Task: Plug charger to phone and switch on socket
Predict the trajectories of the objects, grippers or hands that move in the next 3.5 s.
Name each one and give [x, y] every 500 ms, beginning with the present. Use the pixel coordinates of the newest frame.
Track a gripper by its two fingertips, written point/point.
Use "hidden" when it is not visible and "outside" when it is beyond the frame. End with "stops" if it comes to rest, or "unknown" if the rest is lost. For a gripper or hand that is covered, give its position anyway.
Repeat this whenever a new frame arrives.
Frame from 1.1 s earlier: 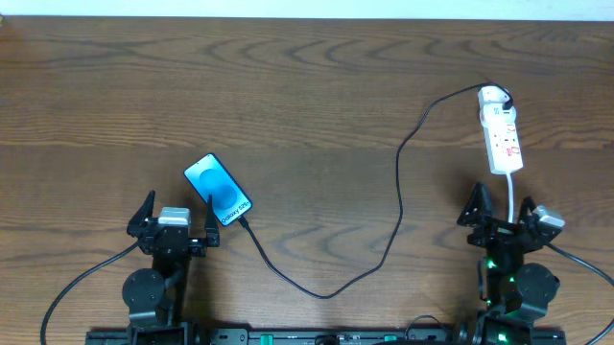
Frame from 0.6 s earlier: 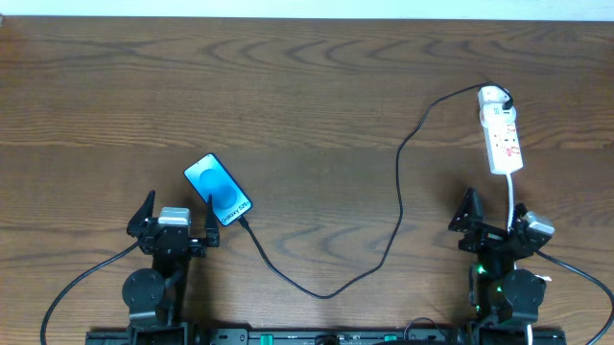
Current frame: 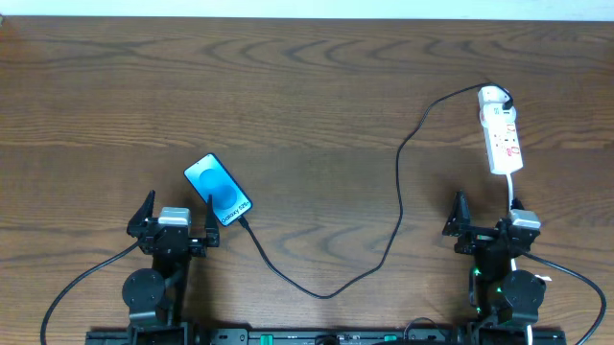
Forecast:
robot's right gripper: [461, 191]/[513, 197] [456, 192]/[508, 195] [442, 196]/[495, 192] stops

